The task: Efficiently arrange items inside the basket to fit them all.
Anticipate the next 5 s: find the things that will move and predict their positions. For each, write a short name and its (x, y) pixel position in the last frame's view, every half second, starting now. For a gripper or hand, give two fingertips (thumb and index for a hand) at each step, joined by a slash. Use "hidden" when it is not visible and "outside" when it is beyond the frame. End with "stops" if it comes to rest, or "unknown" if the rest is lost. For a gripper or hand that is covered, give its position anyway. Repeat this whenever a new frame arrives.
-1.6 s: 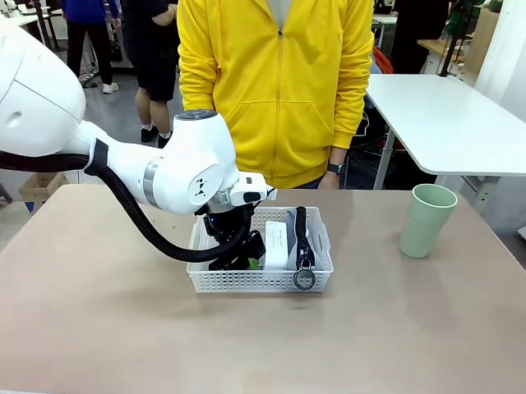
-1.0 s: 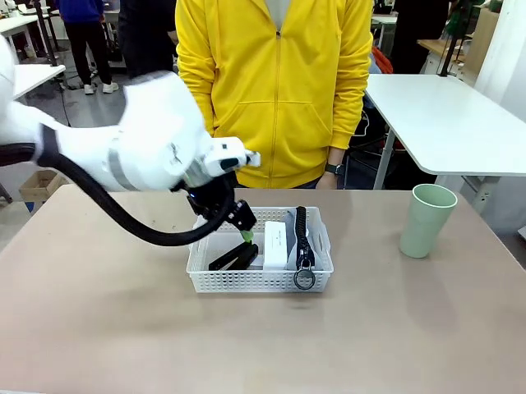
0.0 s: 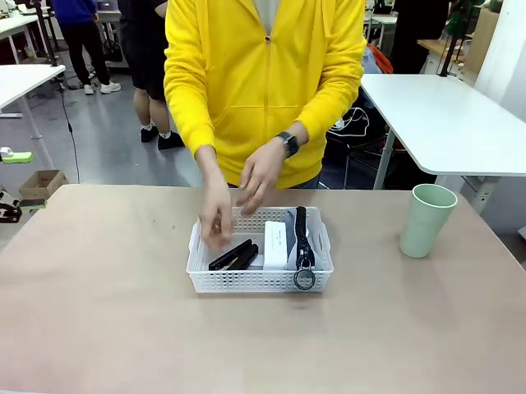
black stapler: (234, 257) (247, 253) (255, 251) stops
hand on the left: (226, 240)/(219, 249) (238, 249)/(233, 261) (240, 231)/(236, 242) (228, 173)/(221, 179) (203, 188)/(198, 196) (192, 193)/(186, 202) (195, 194)/(188, 203) (194, 193)/(188, 202) (206, 191)/(200, 201) (215, 191)/(208, 200) (220, 191)/(213, 200)
hand on the right: (238, 203)/(244, 214) (236, 206)/(244, 227) (242, 193)/(248, 214) (260, 155)/(256, 162) (295, 188)/(300, 197) (295, 193)/(300, 203) (299, 194)/(304, 204) (299, 194)/(305, 203) (306, 193)/(311, 203) (313, 194)/(318, 204) (316, 194)/(321, 204)
robot's right gripper: outside outside outside outside outside (521, 228)/(503, 211) (506, 248)/(489, 239) (493, 248)/(480, 247) (460, 271)/(460, 288) (460, 269)/(459, 287) (456, 220)/(444, 245)

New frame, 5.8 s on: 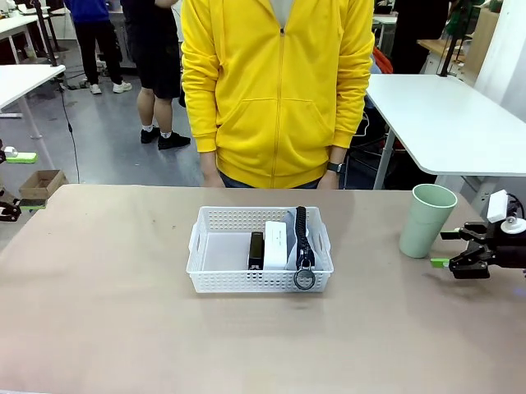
light green cup: (427, 220) (427, 220) (427, 220) (427, 220) (427, 220) (424, 219) (422, 220) (432, 219) (441, 217) (450, 195) (443, 194)
robot's right gripper: (441, 237)/(431, 261) (437, 236)/(429, 258) (433, 236)/(423, 254) (425, 235)/(415, 250) (414, 230)/(405, 246) (414, 211)/(406, 228) (412, 204)/(407, 217) (409, 213)/(408, 221) (414, 212)/(415, 215) (429, 179)/(440, 183) (420, 180)/(423, 179)

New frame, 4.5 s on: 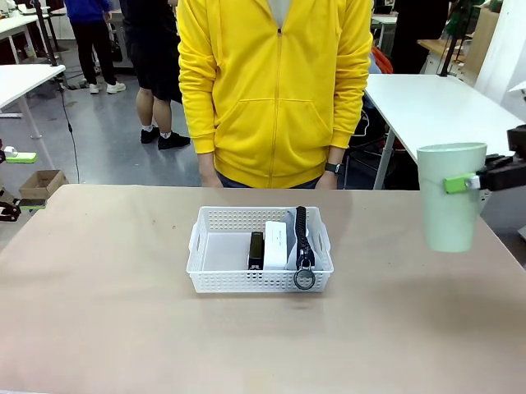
light green cup: (450, 195) (443, 194) (389, 194) (304, 194) (246, 223) (236, 231) (246, 210) (255, 222) (233, 229) (229, 242) (228, 245)
robot's right gripper: (429, 179)/(440, 183) (420, 180)/(423, 179) (420, 180)/(424, 179) (305, 190)/(287, 179) (246, 211)/(213, 202) (247, 219)/(213, 211) (258, 203)/(225, 188) (271, 218)/(237, 201) (251, 224)/(217, 209) (246, 240)/(213, 228) (243, 245)/(211, 234)

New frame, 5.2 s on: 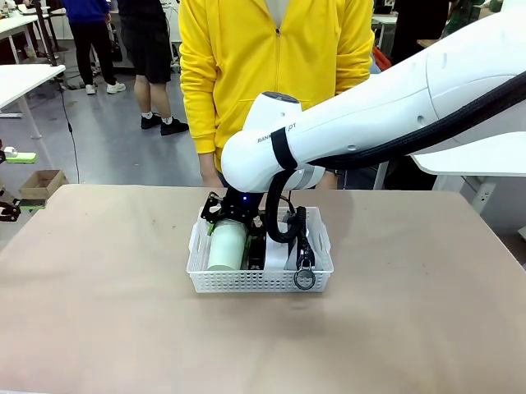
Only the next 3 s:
robot's right gripper: (245, 244)/(211, 233) (245, 243)/(210, 232) (243, 226)/(207, 213) (284, 196)/(246, 176) (403, 213)/(367, 189) (482, 186)/(475, 145) (490, 194)/(486, 154)

